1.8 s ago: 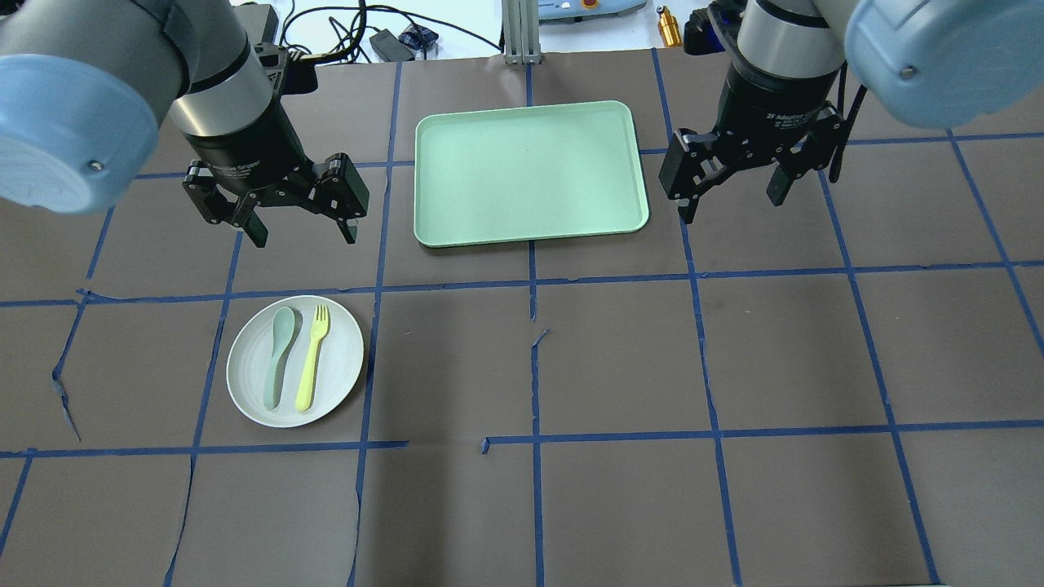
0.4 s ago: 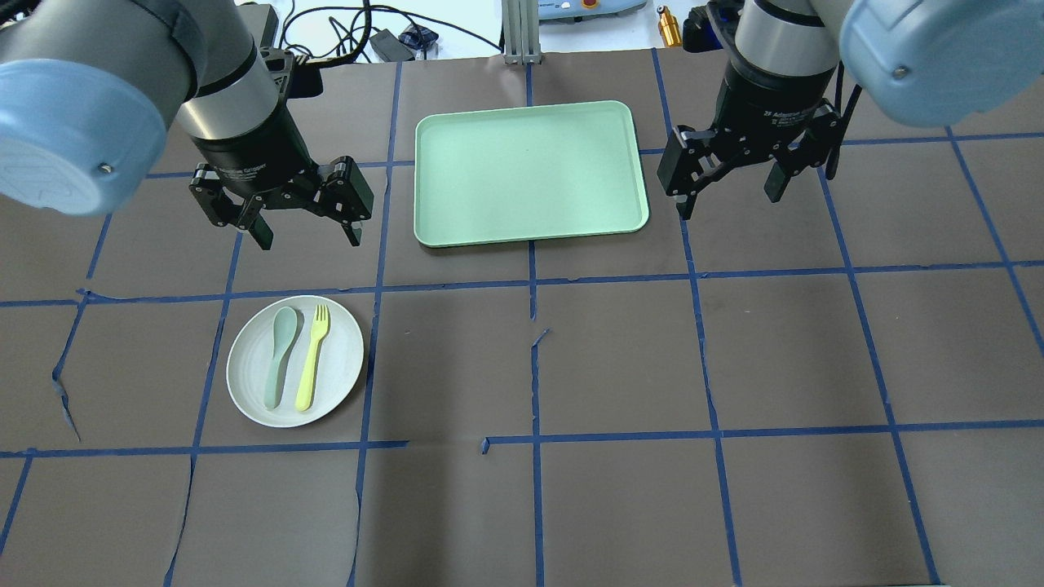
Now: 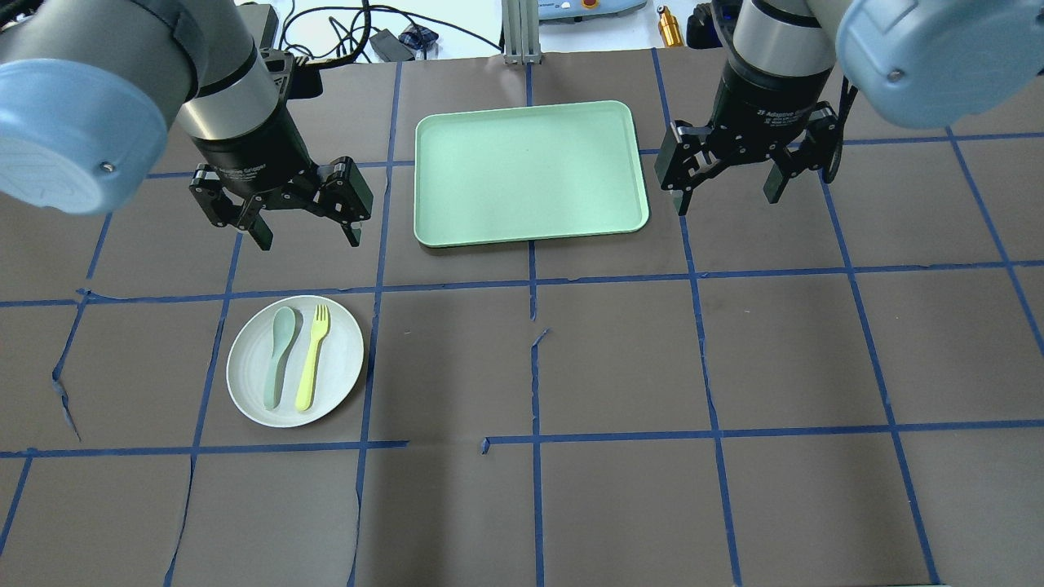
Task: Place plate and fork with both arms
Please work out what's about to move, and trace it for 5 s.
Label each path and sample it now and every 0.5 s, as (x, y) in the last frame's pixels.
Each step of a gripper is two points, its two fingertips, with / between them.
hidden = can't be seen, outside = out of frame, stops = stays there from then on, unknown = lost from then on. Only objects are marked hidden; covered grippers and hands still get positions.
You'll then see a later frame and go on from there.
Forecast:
white round plate: (295, 360) (295, 360) (295, 360) (295, 360) (295, 360) (294, 361) (293, 363) (293, 358) (304, 302) (333, 240) (446, 152)
yellow plastic fork: (312, 357) (312, 357) (312, 357) (312, 357) (312, 357) (311, 359) (309, 361) (310, 358) (322, 301) (352, 238) (457, 151)
pale green spoon: (279, 354) (279, 354) (279, 354) (279, 354) (279, 354) (279, 353) (280, 353) (281, 347) (290, 293) (317, 234) (429, 152)
robot's left gripper: (273, 244)/(353, 240) (267, 244)/(349, 240) (242, 245)/(321, 237) (168, 276)/(239, 261) (177, 320)/(234, 310) (208, 362)/(254, 358) (216, 378)/(246, 376) (230, 364)/(234, 364) (230, 302)/(233, 301) (303, 242)/(305, 240) (391, 180)/(393, 179)

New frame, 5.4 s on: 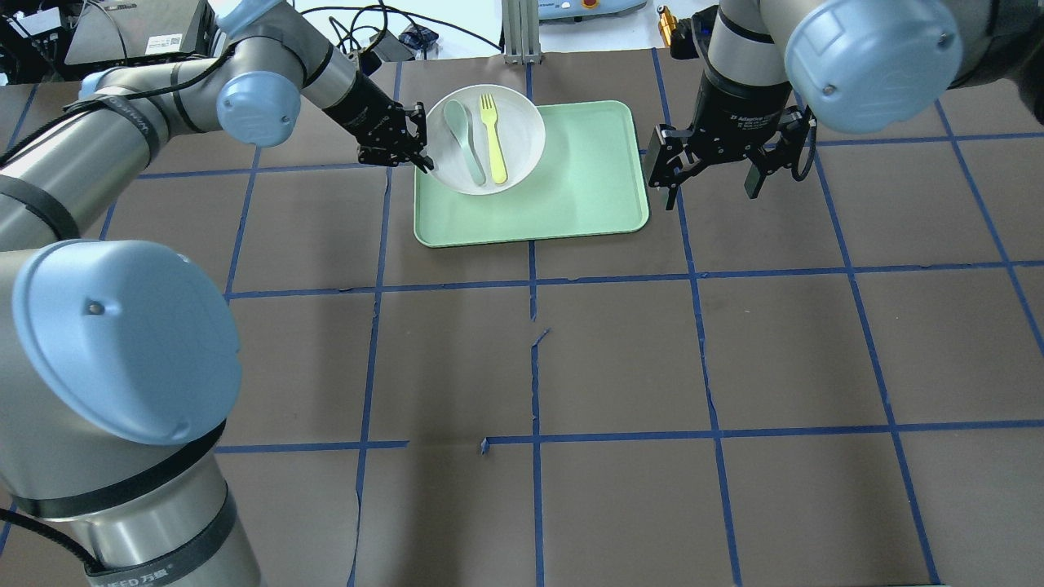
white round plate: (485, 139) (520, 159) (526, 167) stops
yellow plastic fork: (493, 139) (527, 159) (533, 167) (535, 170) (535, 170) (535, 170) (535, 170) (535, 170) (535, 170) (538, 170) (544, 155)
pale green spoon: (465, 140) (500, 159) (507, 167) stops
robot's left gripper: (436, 169)/(438, 168) (463, 183)/(465, 182) (471, 194)/(478, 190) (442, 185)/(477, 166) (327, 185)/(384, 174) (268, 202)/(329, 198) (268, 218)/(329, 215) stops
robot's right gripper: (671, 203)/(747, 193) (670, 203)/(746, 193) (670, 202)/(747, 192) (663, 182)/(737, 173) (611, 144)/(672, 138) (560, 139)/(598, 135) (544, 152)/(575, 148) (527, 171)/(557, 167) (527, 181)/(555, 177) (534, 182)/(548, 180) (537, 175)/(548, 174)

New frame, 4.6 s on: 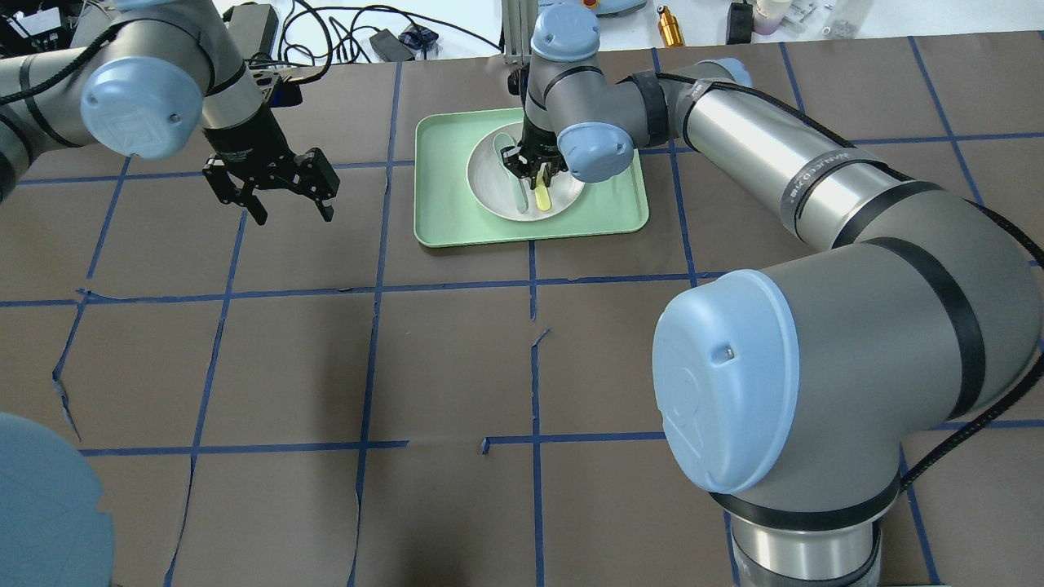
yellow plastic fork: (538, 170) (544, 154) (552, 139) (581, 152) (607, 164) stops
robot's left gripper: (267, 221)/(327, 217) (267, 221)/(327, 217) (266, 217)/(326, 214) (267, 217)/(328, 214) (270, 224)/(330, 219) (263, 216)/(325, 212) (249, 207)/(317, 200) (280, 223)/(355, 214) (283, 223)/(359, 216) (254, 218)/(332, 211) (244, 220)/(324, 214)
robot's right gripper: (536, 182)/(546, 180) (538, 173)/(548, 172) (556, 145)/(567, 143) (597, 154)/(609, 152) (603, 174)/(615, 172) (592, 170)/(635, 162) (608, 169)/(670, 158) (642, 185)/(718, 171) (659, 195)/(741, 182) (679, 207)/(763, 195) (666, 215)/(748, 207)

